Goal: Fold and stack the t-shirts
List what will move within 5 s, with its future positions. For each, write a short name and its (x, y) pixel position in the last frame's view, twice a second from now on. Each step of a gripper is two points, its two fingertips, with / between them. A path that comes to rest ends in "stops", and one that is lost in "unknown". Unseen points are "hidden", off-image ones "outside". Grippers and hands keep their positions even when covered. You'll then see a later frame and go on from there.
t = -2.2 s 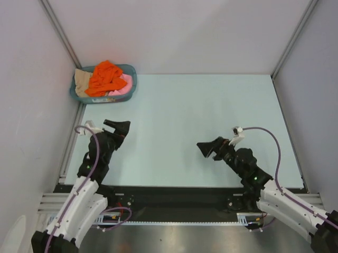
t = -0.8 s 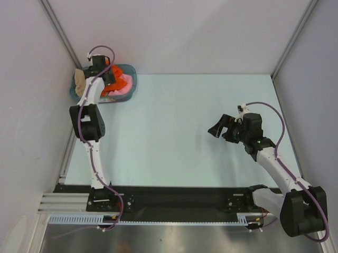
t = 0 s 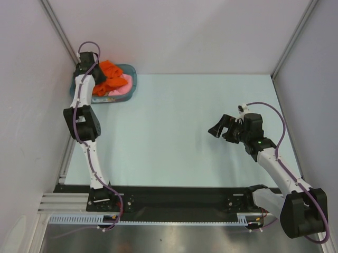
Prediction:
orange t-shirt: (107, 79) (113, 61) (165, 146) (169, 153) (169, 153) (165, 137) (163, 116) (172, 122) stops
robot's left gripper: (103, 81)/(104, 80) (111, 40)/(112, 39) (162, 126)/(177, 128) (138, 144)/(152, 141) (143, 149)/(151, 146) (143, 138)/(143, 138) (112, 97)/(112, 97) (121, 126)/(121, 126) (123, 125)/(123, 125) stops
robot's right gripper: (209, 131)/(222, 135) (205, 136)/(219, 138) (206, 139)/(221, 140) (180, 125)/(191, 124) (179, 122)/(189, 120) (188, 114)/(188, 114) (221, 78)/(221, 78) (216, 122)/(227, 124) (192, 107)/(199, 108) (196, 116)/(204, 116) (203, 116)/(203, 116)

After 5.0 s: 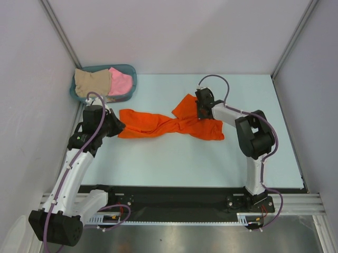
orange t-shirt: (175, 122) (169, 119) (166, 121) (171, 135) (177, 148) (177, 150) (177, 150) (177, 150) (181, 145) (185, 126) (178, 118)
robot's left gripper: (124, 125)/(124, 125) (117, 105)/(117, 105) (93, 85)/(93, 85) (121, 121)/(132, 116) (130, 156)/(141, 151) (140, 179)/(146, 176) (137, 183)/(144, 178) (142, 179)/(143, 179) (144, 166)/(144, 166) (132, 104)/(132, 104) (70, 80)/(70, 80)
robot's right gripper: (203, 116)/(203, 116) (219, 94)/(219, 94) (255, 96)/(255, 96) (228, 117)/(228, 117) (225, 118)/(225, 118) (224, 119)/(224, 119) (224, 120)/(224, 120) (224, 122)/(224, 122) (225, 121)/(225, 121) (263, 81)/(263, 81) (320, 88)/(320, 88)

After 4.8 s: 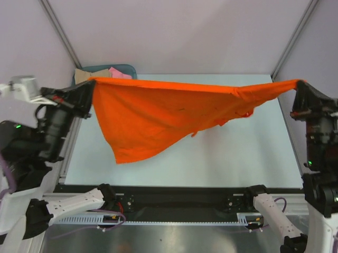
orange t-shirt: (169, 110) (198, 133) (201, 113) (168, 102) (185, 146) (191, 153) (191, 142) (191, 142) (192, 147) stops
robot's left gripper: (95, 78)/(95, 78) (93, 68)/(93, 68) (119, 57)/(119, 57) (47, 57)/(47, 57) (86, 58)/(86, 58) (139, 95)/(139, 95) (145, 91)/(145, 91) (143, 97)/(143, 97) (136, 105)/(136, 105) (135, 112)/(135, 112) (127, 118)/(136, 115)
robot's right gripper: (301, 79)/(301, 79) (312, 75)/(312, 75) (286, 63)/(286, 63) (314, 84)/(314, 84) (315, 82)/(315, 82) (237, 89)/(237, 89) (235, 89)/(235, 89) (242, 96)/(242, 96) (240, 118)/(240, 118) (240, 125)/(240, 125) (236, 131)/(247, 136)

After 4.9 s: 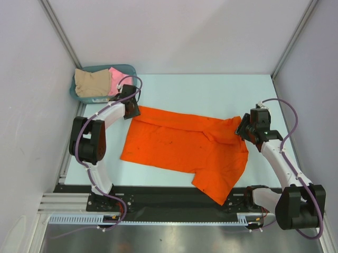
robot's left gripper: (130, 117)/(136, 115) (134, 102)/(141, 100) (140, 113)/(146, 111) (140, 113)/(146, 111) (201, 134)/(206, 134) (208, 143)/(211, 143) (208, 140)/(212, 140) stops
robot's right gripper: (237, 131)/(243, 134) (237, 122)/(242, 125) (235, 119)/(242, 123) (242, 121)/(247, 124) (239, 120)/(249, 125) (235, 140)/(238, 142) (233, 144)/(236, 145) (232, 146)/(237, 149) (231, 146)/(235, 149) (233, 146)/(233, 146) (234, 147)/(236, 148)

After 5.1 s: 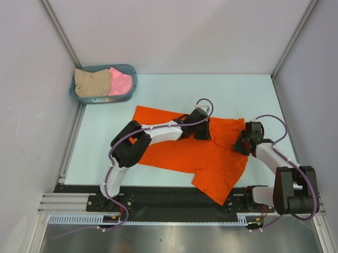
orange t-shirt: (192, 150) (192, 150) (192, 150) (192, 150) (192, 150) (192, 150) (192, 150) (193, 148) (199, 138) (208, 127) (208, 127)
robot's left gripper: (210, 138)/(210, 138) (211, 138)/(211, 138) (210, 139)/(210, 139) (204, 139)/(204, 139) (202, 144)/(202, 144) (194, 147)/(200, 147) (155, 99)/(165, 97) (148, 107)/(157, 104) (144, 107)/(152, 103) (141, 106)/(150, 102) (139, 110)/(149, 108)
robot's right gripper: (233, 148)/(236, 150) (232, 145)/(234, 146) (234, 144)/(234, 144) (231, 148)/(231, 148) (230, 152)/(230, 152) (229, 150)/(238, 155) (237, 123)/(248, 130) (243, 125)/(249, 128) (244, 118)/(244, 118) (247, 91)/(248, 91) (252, 87)/(261, 91)

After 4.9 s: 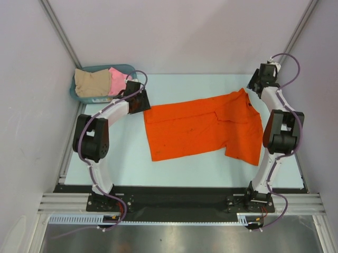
robot's left gripper: (139, 111)/(149, 108) (141, 113)/(148, 111) (143, 106)/(143, 106) (133, 113)/(145, 109) (144, 153)/(158, 150) (145, 158)/(154, 156) (146, 157)/(153, 155) (150, 156)/(151, 156) (153, 154)/(153, 154) (155, 152)/(155, 152) (153, 155)/(153, 155)
robot's right gripper: (252, 86)/(261, 90) (258, 82)/(267, 87) (255, 91)/(264, 96) (246, 112)/(255, 118) (248, 127)/(259, 134) (254, 135)/(263, 140) (256, 137)/(264, 142) (263, 144)/(267, 147) (258, 146)/(263, 151) (256, 147)/(260, 150) (260, 151)/(260, 151)

